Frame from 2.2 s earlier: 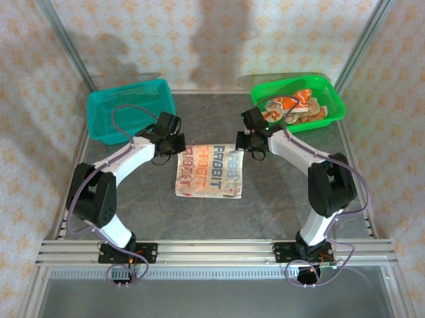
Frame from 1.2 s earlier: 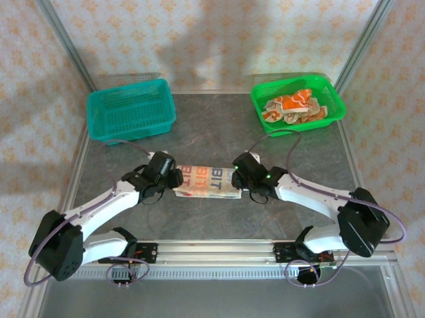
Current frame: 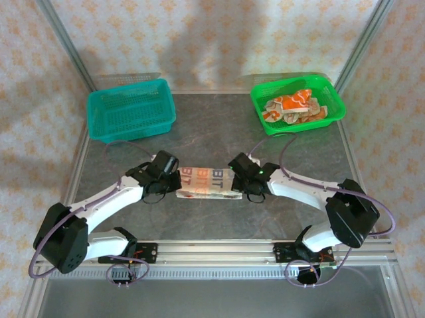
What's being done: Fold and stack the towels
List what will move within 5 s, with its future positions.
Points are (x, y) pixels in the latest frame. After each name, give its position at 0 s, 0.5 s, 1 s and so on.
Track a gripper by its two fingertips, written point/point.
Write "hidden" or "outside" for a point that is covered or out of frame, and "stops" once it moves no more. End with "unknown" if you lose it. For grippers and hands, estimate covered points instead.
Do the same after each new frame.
towel with RABBIT lettering: (209, 183) (211, 184) (211, 185) (208, 184) (211, 179) (201, 139) (181, 118) (161, 97) (151, 109) (145, 116) (144, 115)
robot's left gripper: (176, 183)/(176, 183) (173, 191)/(181, 189) (176, 185)/(186, 184) (179, 187)/(183, 187) (182, 179)/(182, 179) (185, 126)/(185, 126) (174, 98)/(174, 98) (137, 91)/(137, 91) (123, 107)/(123, 107) (124, 113)/(124, 113) (125, 106)/(125, 106)
robot's right gripper: (241, 185)/(241, 185) (240, 190)/(245, 191) (238, 179)/(250, 181) (237, 176)/(250, 177) (235, 164)/(259, 168) (232, 147)/(255, 151) (229, 144)/(252, 147) (225, 144)/(248, 146) (222, 142)/(245, 145) stops

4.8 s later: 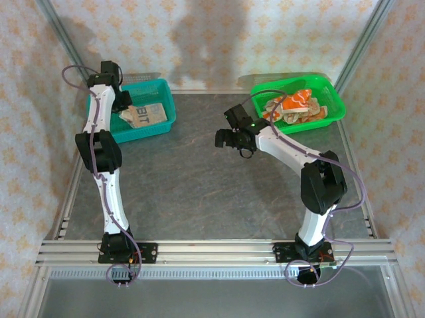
orange and white flower towel: (287, 107) (287, 107) (287, 107) (287, 107) (287, 107) (287, 107) (287, 107) (275, 100) (259, 91) (230, 96) (217, 93)
robot's left gripper: (123, 109)/(123, 109) (126, 108)/(126, 108) (113, 110)/(129, 107) (110, 112)/(132, 106) (129, 119)/(152, 111) (150, 139)/(173, 132) (148, 142)/(171, 134) (148, 140)/(171, 132) (147, 139)/(170, 131) stops
robot's right gripper: (221, 142)/(244, 144) (222, 143)/(244, 145) (221, 143)/(244, 145) (224, 137)/(247, 140) (271, 101)/(291, 111) (290, 98)/(303, 108) (301, 107)/(301, 107) (300, 81)/(300, 81) (262, 60)/(262, 60) (233, 39)/(233, 39) (212, 57)/(212, 57)

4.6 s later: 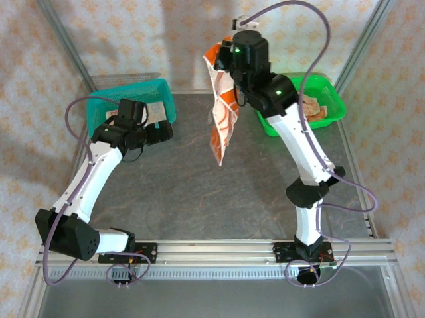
orange and white flower towel: (223, 98) (216, 92) (220, 113) (219, 139) (216, 146) (216, 146) (216, 146) (216, 146) (215, 147) (214, 150) (212, 150)
robot's left gripper: (144, 139)/(168, 131) (143, 139)/(167, 132) (143, 139)/(167, 132) (143, 144)/(167, 137) (151, 159)/(173, 153) (193, 179)/(206, 180) (217, 193)/(224, 196) (218, 191)/(224, 194) (216, 185)/(216, 185) (188, 177)/(188, 177) (186, 180)/(186, 180)
robot's right gripper: (227, 43)/(227, 43) (213, 57)/(213, 57) (222, 72)/(222, 72) (209, 83)/(212, 83) (199, 105)/(216, 103) (233, 145)/(247, 146) (262, 164)/(275, 168) (265, 165)/(278, 170) (259, 168)/(270, 171) (235, 181)/(243, 183) (230, 187)/(237, 188)

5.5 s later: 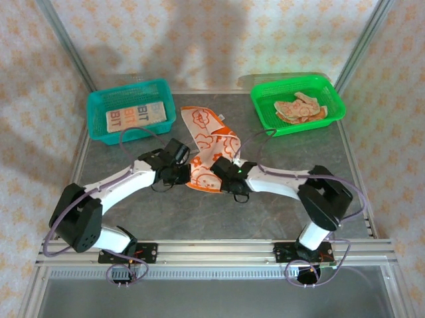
orange and white flower towel: (211, 150) (212, 130) (213, 109) (214, 96) (216, 115) (217, 133) (220, 140) (221, 144) (222, 150) (222, 152) (222, 154)
robot's left gripper: (186, 178)/(186, 178) (187, 129)/(187, 129) (180, 68)/(180, 68) (177, 58)/(177, 58) (166, 75)/(166, 75) (175, 89)/(175, 89) (192, 102)/(192, 102) (191, 126)/(191, 126) (193, 146)/(193, 146) (192, 151)/(192, 151) (195, 171)/(195, 171)
robot's right gripper: (233, 186)/(233, 186) (238, 131)/(238, 131) (254, 61)/(254, 61) (252, 54)/(252, 54) (256, 71)/(256, 71) (253, 87)/(253, 87) (243, 97)/(243, 97) (246, 122)/(246, 122) (251, 140)/(251, 140) (250, 151)/(250, 151) (250, 167)/(250, 167)

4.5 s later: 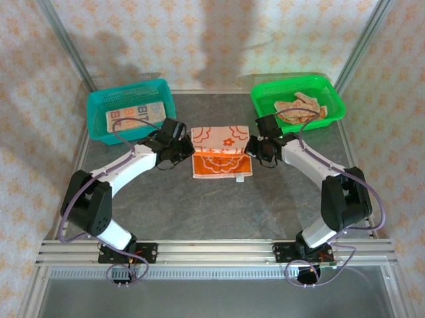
orange and white flower towel: (222, 152) (222, 154) (223, 155) (224, 156) (224, 156) (224, 156) (222, 160) (217, 171) (214, 180) stops
robot's left gripper: (192, 151)/(192, 151) (195, 172)/(195, 172) (196, 176)/(196, 176) (191, 166)/(201, 163) (202, 167)/(205, 166) (202, 168)/(206, 166) (205, 165)/(209, 164) (195, 185)/(199, 184) (191, 171)/(193, 170) (189, 154)/(189, 154) (183, 156)/(185, 156)
robot's right gripper: (250, 151)/(250, 151) (250, 168)/(250, 168) (250, 173)/(251, 174) (248, 162)/(255, 164) (244, 164)/(248, 165) (248, 170)/(253, 171) (242, 166)/(246, 167) (235, 188)/(239, 188) (234, 171)/(236, 171) (237, 150)/(237, 150) (238, 153)/(238, 153)

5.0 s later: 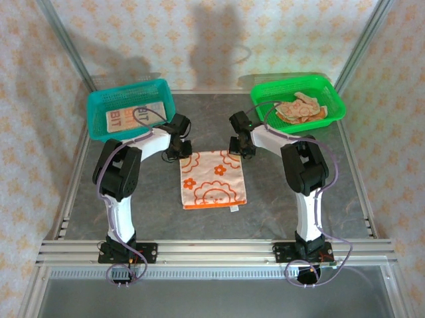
orange and white flower towel: (212, 180) (212, 180) (212, 180) (212, 179) (212, 181) (211, 185) (210, 187) stops
robot's left gripper: (184, 156)/(185, 156) (177, 151)/(184, 150) (179, 156)/(184, 155) (184, 155)/(184, 155) (182, 144)/(182, 144) (178, 169)/(178, 169) (168, 181)/(183, 178) (172, 187)/(179, 185) (175, 191)/(180, 189) (177, 186)/(177, 186) (180, 189)/(180, 189)
robot's right gripper: (238, 153)/(238, 153) (237, 148)/(242, 149) (236, 151)/(241, 152) (237, 151)/(237, 151) (240, 143)/(240, 143) (239, 167)/(239, 167) (236, 177)/(245, 178) (234, 179)/(240, 179) (235, 183)/(240, 184) (238, 179)/(238, 179) (241, 178)/(241, 178)

